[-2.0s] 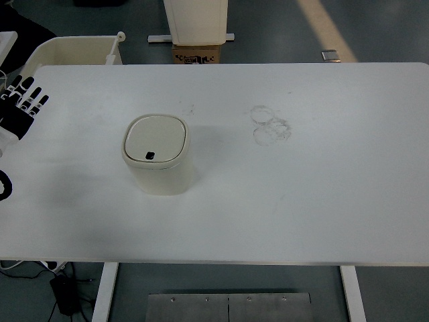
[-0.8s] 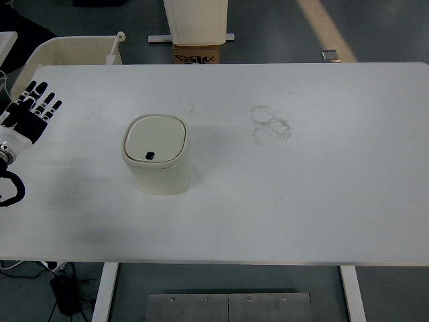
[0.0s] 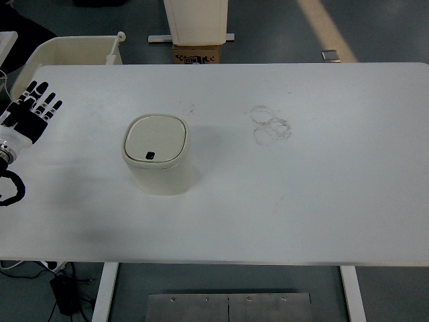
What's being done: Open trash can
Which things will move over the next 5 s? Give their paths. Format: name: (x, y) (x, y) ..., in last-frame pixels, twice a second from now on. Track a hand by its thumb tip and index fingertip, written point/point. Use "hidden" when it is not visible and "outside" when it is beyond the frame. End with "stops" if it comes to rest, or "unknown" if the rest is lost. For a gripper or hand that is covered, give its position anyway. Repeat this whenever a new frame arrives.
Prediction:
black and white robot hand: (46, 83)/(36, 82) (51, 60)/(40, 60) (102, 84)/(88, 70) outside (172, 99)/(193, 42) (163, 125)/(192, 71) (154, 150)/(191, 100) (146, 166)/(184, 120) (143, 174)/(181, 129) (142, 180)/(179, 135) (147, 157)/(185, 110)

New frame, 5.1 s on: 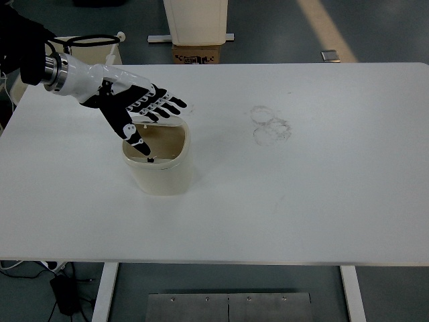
black and white robot hand: (148, 154)/(186, 106) (159, 98)/(191, 38) outside outside outside (27, 33)/(16, 23) (18, 57)/(9, 48) (27, 70)/(17, 69) stops

